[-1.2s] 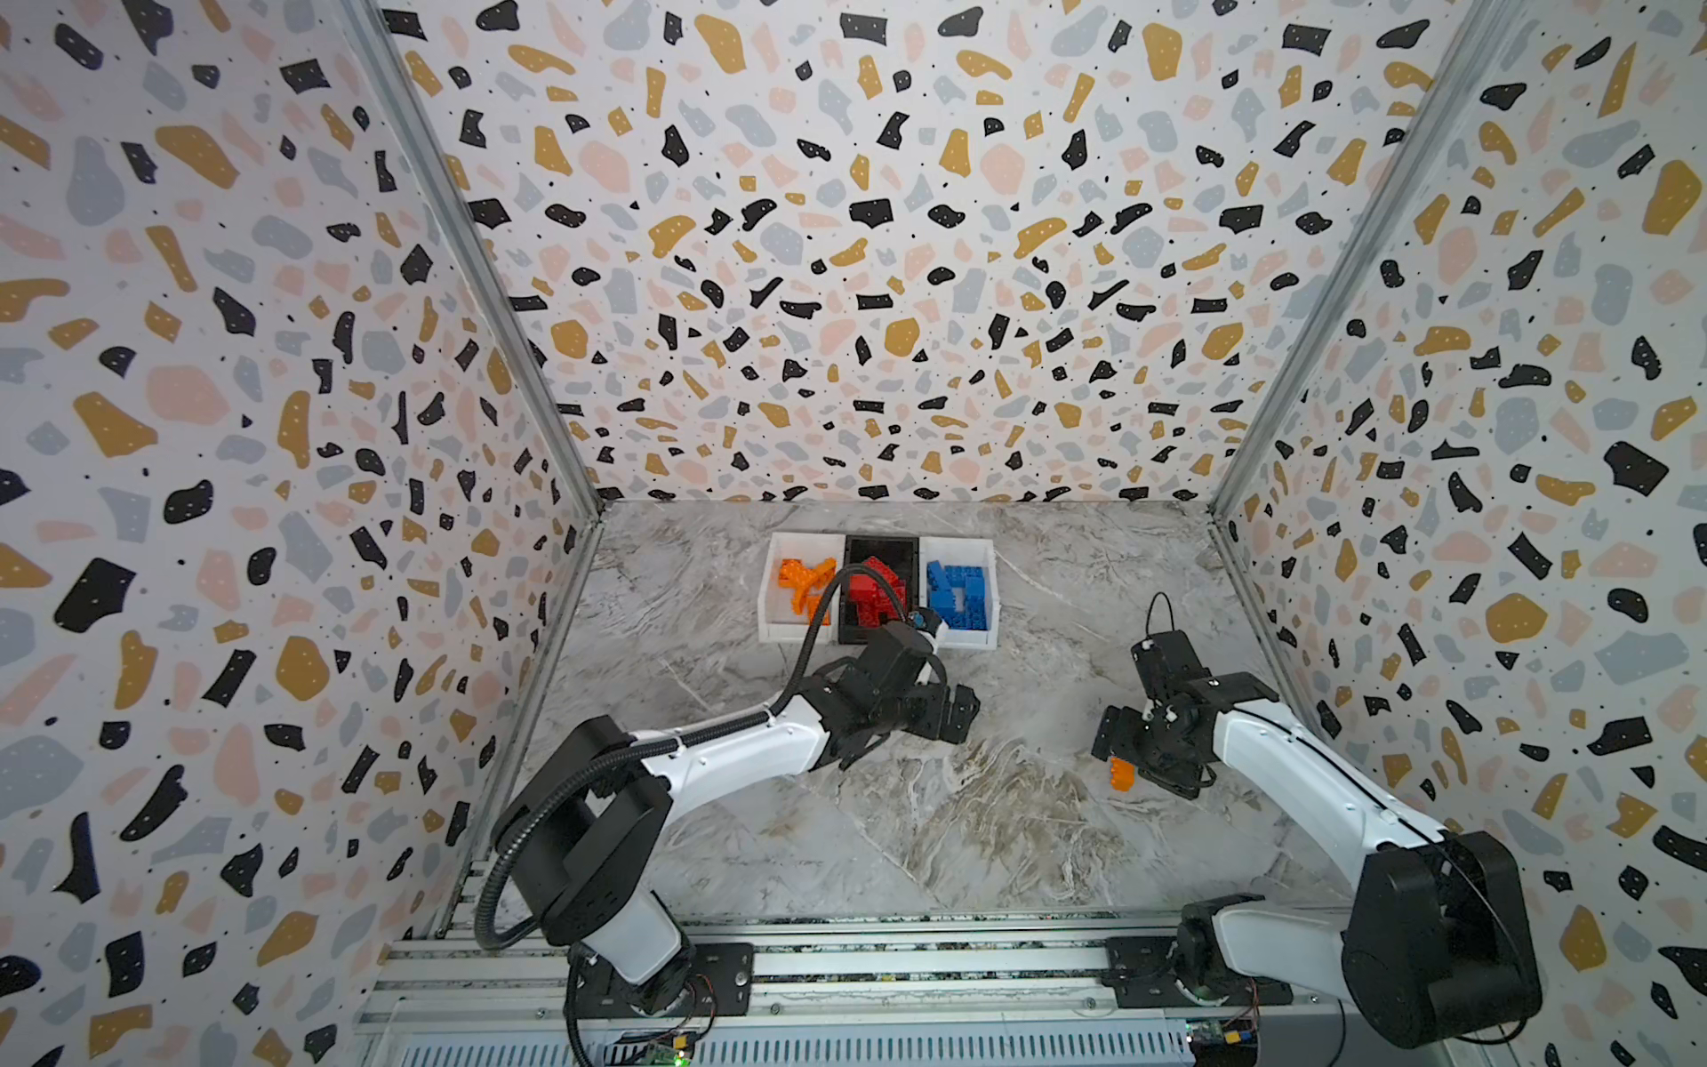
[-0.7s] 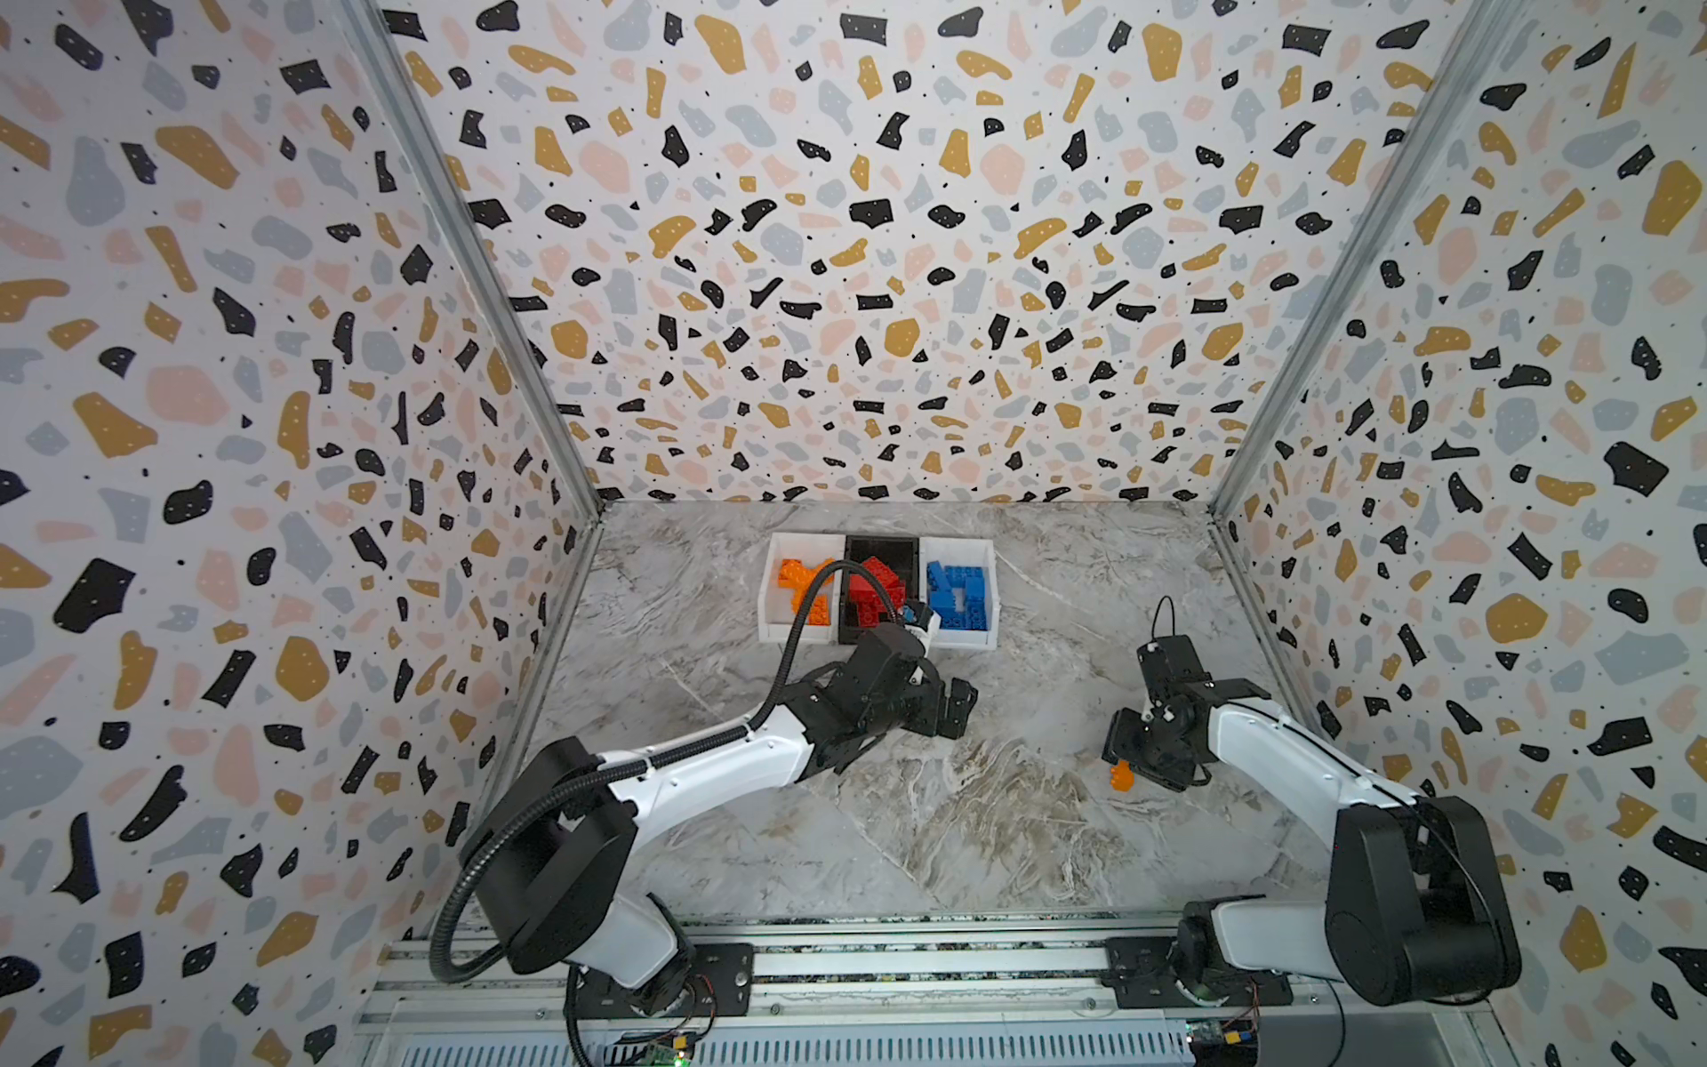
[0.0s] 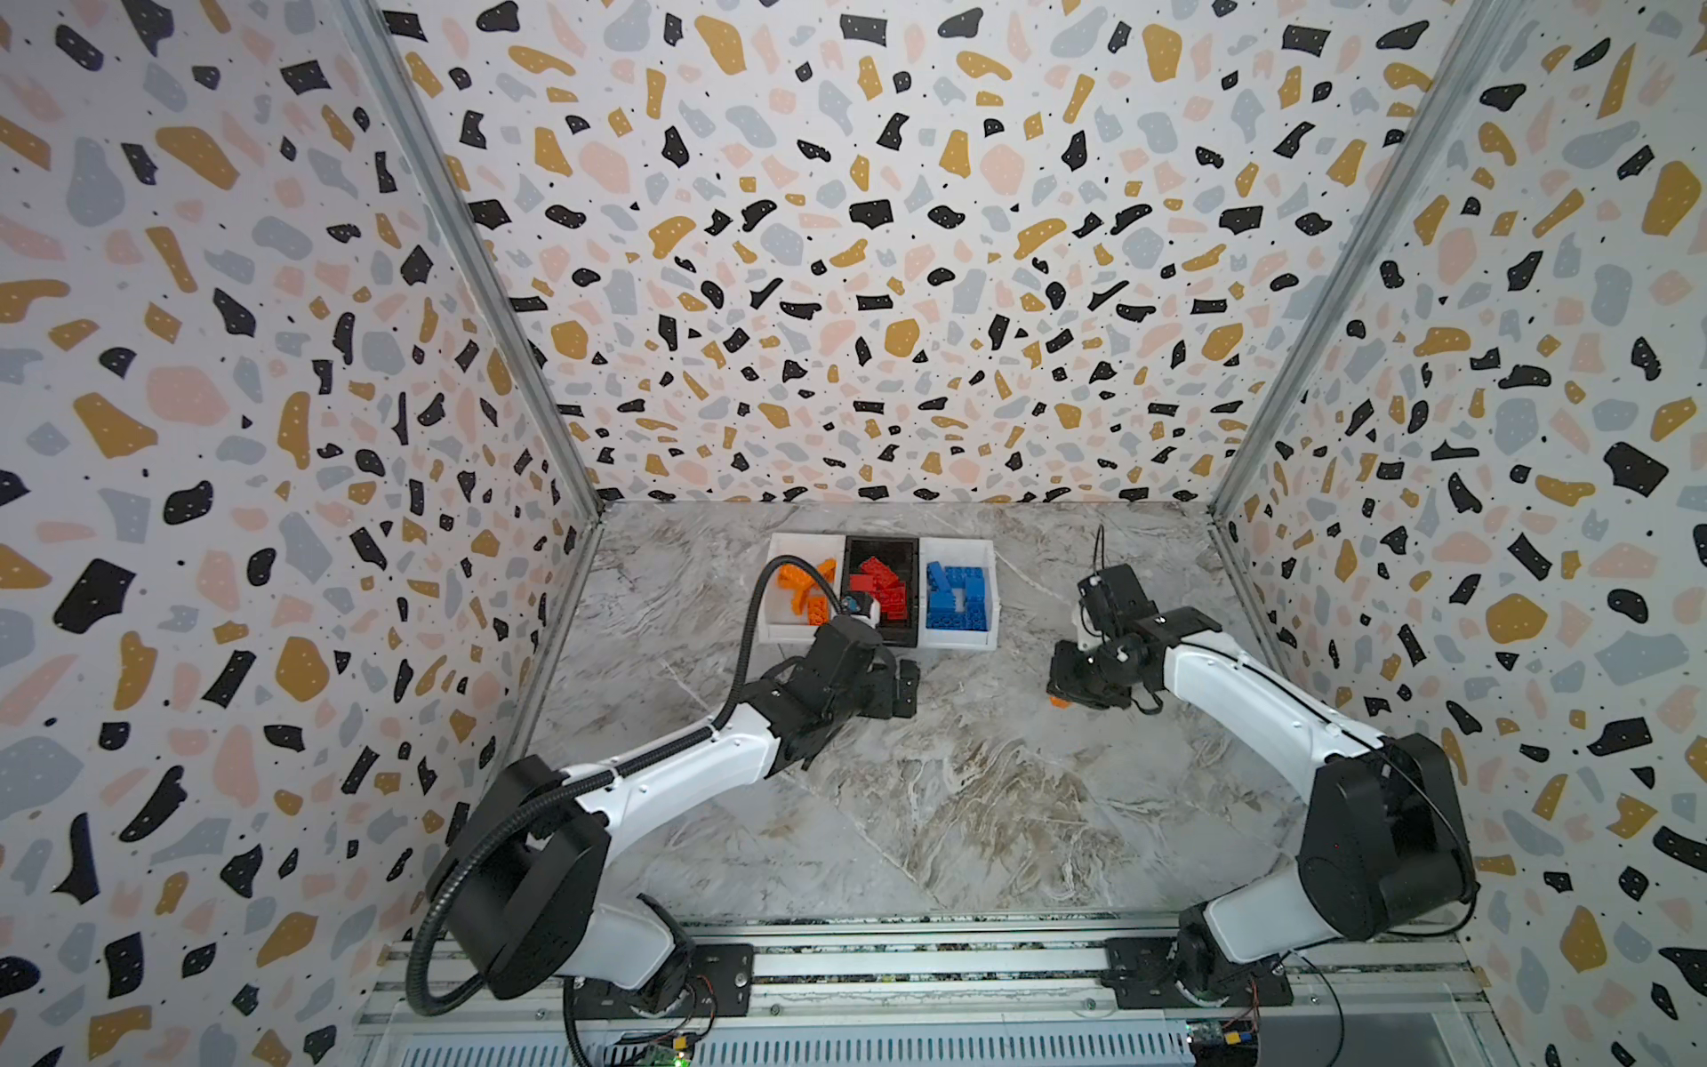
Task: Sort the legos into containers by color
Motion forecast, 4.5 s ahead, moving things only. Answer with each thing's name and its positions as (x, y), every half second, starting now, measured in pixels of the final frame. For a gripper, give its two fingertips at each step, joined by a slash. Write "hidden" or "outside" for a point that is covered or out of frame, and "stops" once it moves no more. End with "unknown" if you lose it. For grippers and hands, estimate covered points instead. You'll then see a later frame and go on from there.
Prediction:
orange lego brick: (1059, 694) (878, 568) (819, 571) (792, 574) stops
left gripper: (912, 715)/(918, 670) (811, 659)/(798, 622) (781, 651)/(765, 608) (768, 654)/(755, 608) (741, 656)/(712, 608) (727, 658)/(699, 630) (711, 674)/(681, 655) stops
right gripper: (1051, 688)/(1072, 702) (870, 560)/(883, 576) (808, 568)/(822, 582) (776, 574)/(803, 590) (816, 536)/(843, 557) (988, 612)/(1000, 646) (1107, 655)/(1104, 697) stops

